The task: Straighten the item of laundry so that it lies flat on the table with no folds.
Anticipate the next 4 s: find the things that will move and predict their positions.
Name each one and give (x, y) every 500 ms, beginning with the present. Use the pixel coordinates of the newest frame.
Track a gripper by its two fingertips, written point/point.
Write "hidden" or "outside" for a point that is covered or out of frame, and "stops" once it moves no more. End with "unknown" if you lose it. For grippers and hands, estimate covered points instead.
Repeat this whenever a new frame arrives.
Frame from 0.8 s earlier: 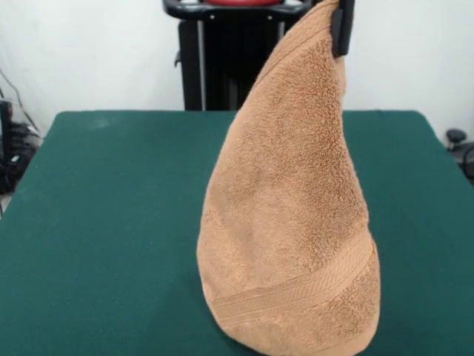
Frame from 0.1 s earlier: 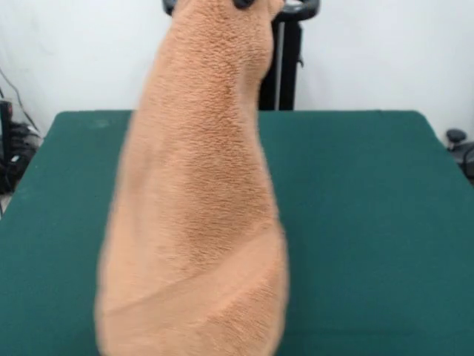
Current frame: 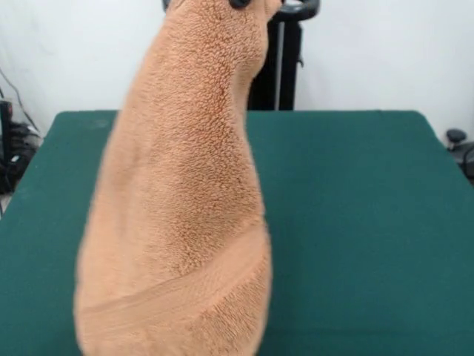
orange towel: (181, 200) (261, 205) (282, 229) (286, 254) (275, 274) (283, 277) (293, 265) (310, 244) (327, 229)
gripper: (235, 7)/(235, 7) (282, 36)/(282, 37) (344, 68)/(343, 69) (325, 110)/(325, 110) (299, 156)/(298, 156) (316, 172)/(316, 172) (330, 156)/(330, 156) (362, 134)/(362, 134) (374, 118)/(373, 118)

